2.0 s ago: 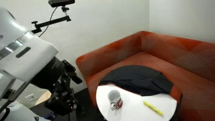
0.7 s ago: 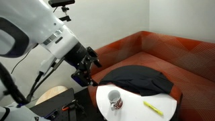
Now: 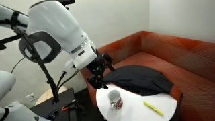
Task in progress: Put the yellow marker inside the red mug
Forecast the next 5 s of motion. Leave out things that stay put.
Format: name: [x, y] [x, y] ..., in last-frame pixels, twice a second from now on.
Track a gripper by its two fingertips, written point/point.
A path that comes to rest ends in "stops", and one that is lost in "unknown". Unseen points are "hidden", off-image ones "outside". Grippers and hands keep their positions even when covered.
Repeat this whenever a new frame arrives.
gripper: [108, 88]/[114, 72] [108, 87]/[116, 71] [121, 85]/[132, 71] [134, 88]/[147, 77] [142, 94]/[154, 84] [149, 101]/[159, 91] [150, 108]/[159, 97] [151, 109]/[159, 99] [149, 111]/[158, 101] [148, 113]/[156, 103] [149, 112]/[155, 105]

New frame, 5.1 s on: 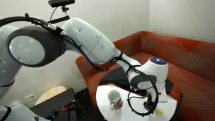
yellow marker: [153, 108] [152, 106] [151, 104] [149, 99] [147, 94] [145, 88] [136, 84] [124, 80] [120, 78] [121, 76] [122, 74]
gripper: [150, 111]/[154, 105] [151, 110]/[153, 108] [150, 107]/[151, 105] [149, 102]/[149, 100] [147, 102]/[147, 100] [147, 94]/[146, 91] [138, 82]/[137, 81] [126, 80]/[125, 78] [120, 80]/[119, 78] [121, 78]/[121, 77] [122, 74]/[122, 73]

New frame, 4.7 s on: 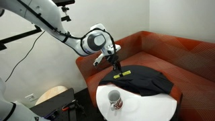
yellow marker: [122, 75] [122, 73] [120, 71] [117, 70] [114, 70] [110, 72] [110, 78] [111, 85] [113, 90] [115, 97] [115, 100]
gripper: [122, 76]/[122, 74] [122, 74]/[122, 73] [119, 72]/[120, 70] [117, 71]/[118, 70] [113, 72]/[115, 71] [110, 74]/[112, 73] [110, 80]/[112, 79] [110, 87]/[113, 86] [112, 90]/[114, 90] [115, 94]/[117, 93] [110, 93]/[120, 91]

